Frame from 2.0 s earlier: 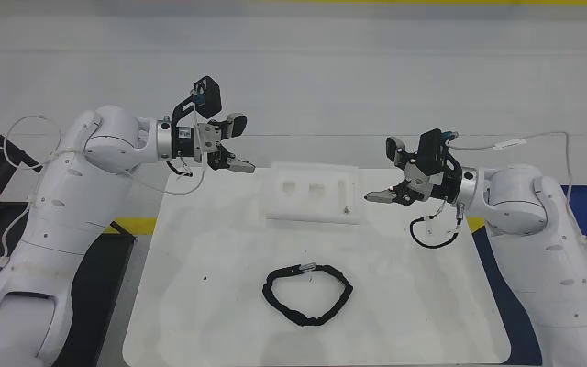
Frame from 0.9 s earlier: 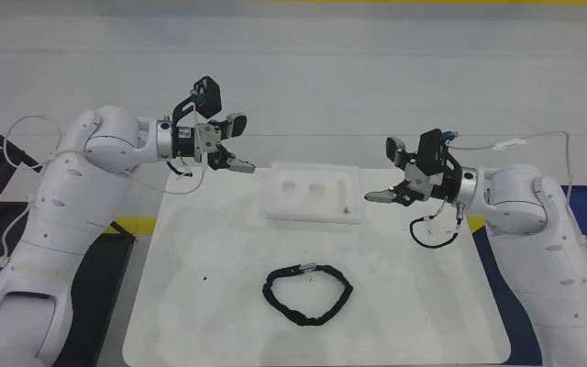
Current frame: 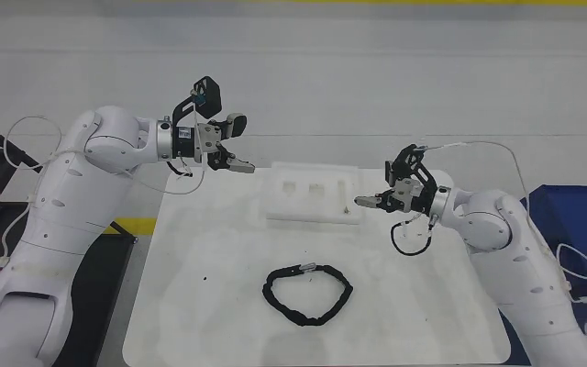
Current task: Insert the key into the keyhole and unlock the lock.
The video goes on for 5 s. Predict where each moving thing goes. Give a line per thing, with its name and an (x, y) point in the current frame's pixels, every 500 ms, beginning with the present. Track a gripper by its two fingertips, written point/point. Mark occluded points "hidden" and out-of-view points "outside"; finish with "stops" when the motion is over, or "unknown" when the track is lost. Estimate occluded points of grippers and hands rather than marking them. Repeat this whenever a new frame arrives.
robot's right gripper: (355, 204)/(380, 169) (336, 212)/(369, 198) (324, 208)/(358, 202) (324, 209)/(358, 202) (324, 209)/(358, 202) (330, 213)/(369, 201) (327, 214)/(366, 202) (329, 214)/(357, 205) (334, 213)/(351, 208) (339, 214)/(351, 210) (346, 210)/(347, 210)

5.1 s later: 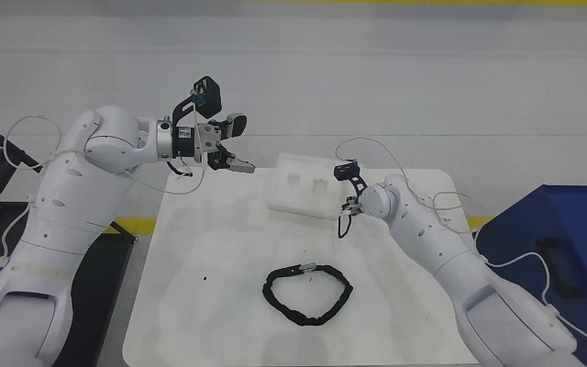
small metal key: hidden (344, 203) (342, 197) (346, 203) (360, 203) (370, 200) stops
robot's left gripper: (245, 122)/(254, 172) (245, 122)/(254, 172) (245, 122)/(254, 172) (245, 122)/(254, 172) (245, 122)/(254, 172) (245, 122)/(254, 172) (243, 140)/(255, 187) (248, 177)/(255, 222) (265, 210)/(268, 259) (273, 219)/(273, 270) (278, 216)/(282, 267)
robot's right gripper: (345, 208)/(346, 208) (346, 202)/(347, 201) (341, 196)/(342, 196) (343, 207)/(343, 207) (367, 202)/(367, 202) (373, 201)/(373, 200) stops

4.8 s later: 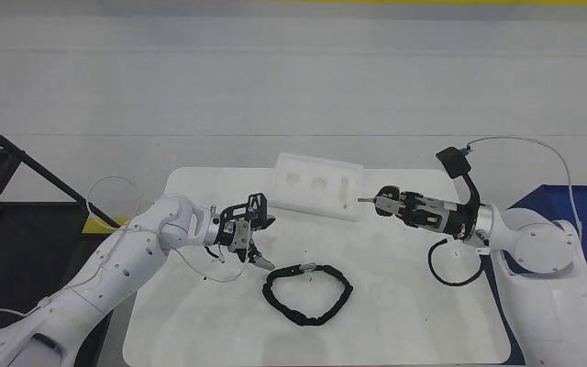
small metal key: (370, 200) (370, 200) (370, 200) (370, 200) (370, 200) (370, 200) (370, 200) (364, 214) (364, 218) (365, 214) (358, 220)
black chain lock: (307, 295) (307, 295) (307, 295) (307, 295) (307, 295) (307, 295) (311, 291) (309, 261) (322, 227) (323, 232) (321, 239)
robot's left gripper: (273, 219)/(273, 270) (292, 231)/(295, 283) (301, 242)/(303, 293) (299, 245)/(301, 292) (304, 254)/(306, 283) (306, 265)/(307, 277) (315, 257)/(315, 259) (322, 228)/(322, 230) (330, 208)/(330, 210) (335, 206)/(335, 208) (332, 217)/(332, 219)
robot's right gripper: (373, 201)/(373, 200) (373, 201)/(373, 200) (373, 201)/(373, 200) (373, 201)/(373, 200) (373, 201)/(373, 200) (373, 201)/(373, 200) (373, 201)/(373, 200) (367, 214)/(367, 214) (366, 218)/(366, 218) (367, 212)/(367, 212) (360, 220)/(360, 220)

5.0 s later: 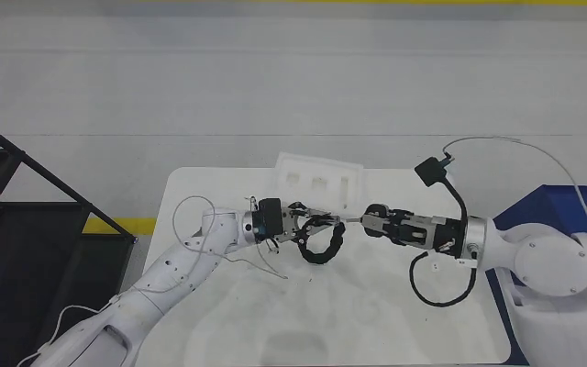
small metal key: (358, 220) (349, 224) (347, 217) (345, 217) (343, 218) (344, 217) (343, 217) (342, 217) (341, 221) (340, 226) (339, 228)
robot's left gripper: (332, 217)/(332, 219) (323, 214)/(324, 216) (328, 214)/(329, 216) (326, 212)/(327, 215) (325, 211)/(326, 213) (325, 215)/(325, 217) (325, 215)/(326, 217) (325, 216)/(326, 218) (325, 216)/(326, 218) (320, 217)/(320, 220) (321, 222)/(321, 224)
robot's right gripper: (360, 220)/(360, 220) (348, 225)/(349, 224) (347, 216)/(348, 216) (343, 219)/(343, 219) (342, 218)/(342, 218) (345, 216)/(346, 216) (342, 217)/(343, 217) (342, 217)/(342, 217) (340, 219)/(341, 219) (343, 226)/(344, 226) (336, 228)/(336, 228)

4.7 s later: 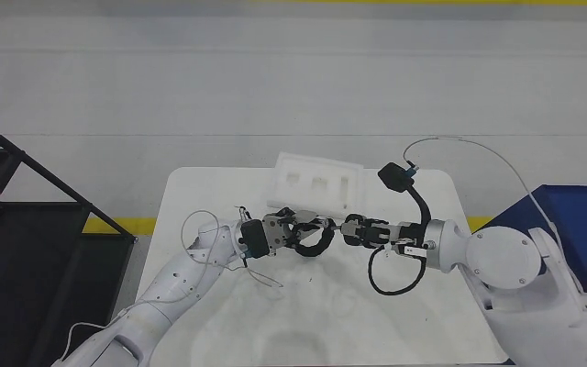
small metal key: (340, 228) (338, 228) (336, 227) (334, 226) (332, 226) (330, 224) (330, 216) (336, 210) (334, 202) (336, 207) (338, 212)
robot's left gripper: (320, 220)/(320, 222) (321, 222)/(321, 224) (321, 223)/(322, 225) (323, 224)/(324, 226) (324, 223)/(324, 225) (320, 221)/(321, 224) (318, 213)/(319, 216) (317, 210)/(318, 212) (315, 204)/(316, 206) (318, 206)/(319, 208) (327, 211)/(327, 213)
robot's right gripper: (340, 228)/(340, 228) (335, 227)/(336, 227) (335, 225)/(335, 225) (330, 227)/(331, 227) (332, 225)/(333, 225) (321, 222)/(334, 222) (318, 218)/(345, 206) (325, 239)/(353, 189) (322, 242)/(351, 188) (334, 256)/(353, 190) (329, 262)/(347, 196)

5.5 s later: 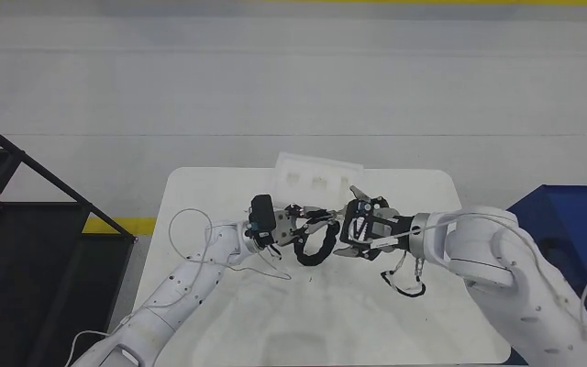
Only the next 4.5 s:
small metal key: (340, 213) (340, 214) (341, 217) (342, 219) (341, 221) (340, 223) (336, 235) (329, 249) stops
black chain lock: (316, 239) (314, 239) (315, 240) (317, 242) (319, 245) (322, 250) (319, 255) (313, 258) stops
robot's left gripper: (327, 213)/(328, 215) (325, 215)/(326, 217) (327, 217)/(327, 219) (328, 218)/(329, 220) (330, 219)/(330, 221) (331, 223)/(331, 225) (321, 226)/(321, 228) (316, 224)/(322, 257) (302, 175)/(308, 228) (293, 123)/(301, 178)
robot's right gripper: (336, 259)/(351, 193) (345, 251)/(354, 184) (342, 235)/(343, 206) (341, 219)/(341, 217) (337, 223)/(338, 221) (337, 219)/(338, 218) (345, 234)/(369, 193) (353, 250)/(379, 202) (351, 230)/(371, 183) (362, 179)/(379, 128)

